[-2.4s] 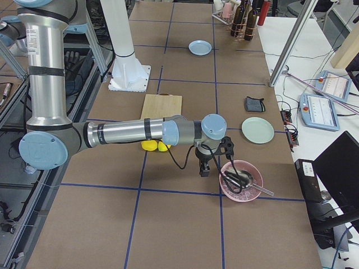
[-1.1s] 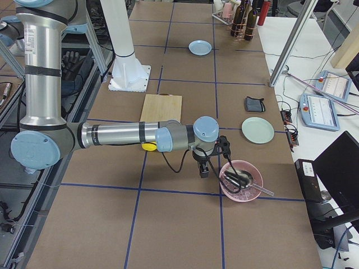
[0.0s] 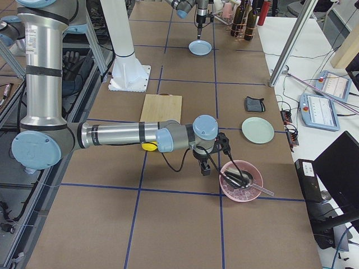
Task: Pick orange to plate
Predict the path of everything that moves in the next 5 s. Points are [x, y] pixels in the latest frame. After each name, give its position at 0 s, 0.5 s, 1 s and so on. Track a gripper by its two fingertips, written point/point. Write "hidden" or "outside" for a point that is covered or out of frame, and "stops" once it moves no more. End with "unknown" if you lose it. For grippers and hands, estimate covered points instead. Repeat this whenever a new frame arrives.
light blue plate: [200, 48] [200, 48] [200, 49] [201, 57] [202, 69] [203, 77] [201, 80] stops
robot's left gripper: [198, 35]/[198, 39] [199, 39]/[199, 42] [200, 42]/[200, 43] [205, 46]/[205, 46] [201, 62]/[201, 62] [199, 71]/[200, 71] [198, 71]/[199, 72] [197, 65]/[199, 67] stops
robot's right gripper: [198, 154]/[203, 172] [197, 155]/[203, 172] [197, 155]/[202, 172] [197, 154]/[203, 172] [198, 153]/[203, 171] [197, 153]/[203, 170] [196, 147]/[202, 164] [198, 125]/[201, 140] [198, 114]/[198, 127] [199, 115]/[199, 128] [199, 118]/[200, 130]

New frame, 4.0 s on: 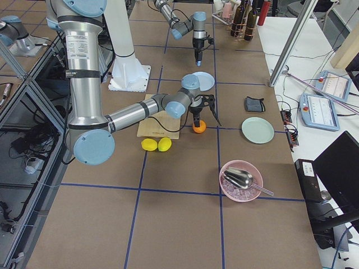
orange: [199, 127] [199, 127] [199, 127] [200, 126] [200, 125] [201, 119] [202, 101] [202, 83] [202, 79] stops
robot's left gripper: [197, 65]/[199, 67] [197, 64]/[198, 66] [197, 63]/[198, 65] [197, 63]/[198, 65] [196, 63]/[198, 65] [196, 63]/[198, 65] [195, 58]/[196, 59] [193, 53]/[195, 54] stops
robot's right gripper: [198, 114]/[198, 127] [199, 115]/[199, 128] [199, 118]/[200, 130] [199, 120]/[200, 132] [199, 122]/[200, 132] [203, 114]/[204, 124] [204, 78]/[203, 88] [203, 74]/[202, 83] [201, 78]/[200, 86] [202, 73]/[201, 83] [204, 69]/[203, 80]

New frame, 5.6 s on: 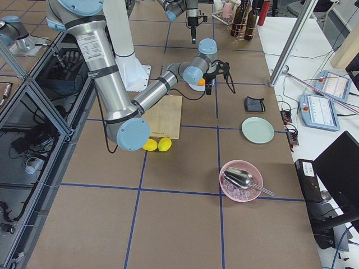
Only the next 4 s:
robot's left gripper: [194, 43]/[194, 45] [201, 26]/[198, 29] outside/[204, 3] outside outside stops
robot's right gripper: [210, 82]/[209, 94] [215, 122]/[219, 137] [215, 154]/[221, 172] [212, 161]/[218, 181] [211, 163]/[217, 182] [205, 167]/[210, 187] [204, 168]/[208, 188] stops

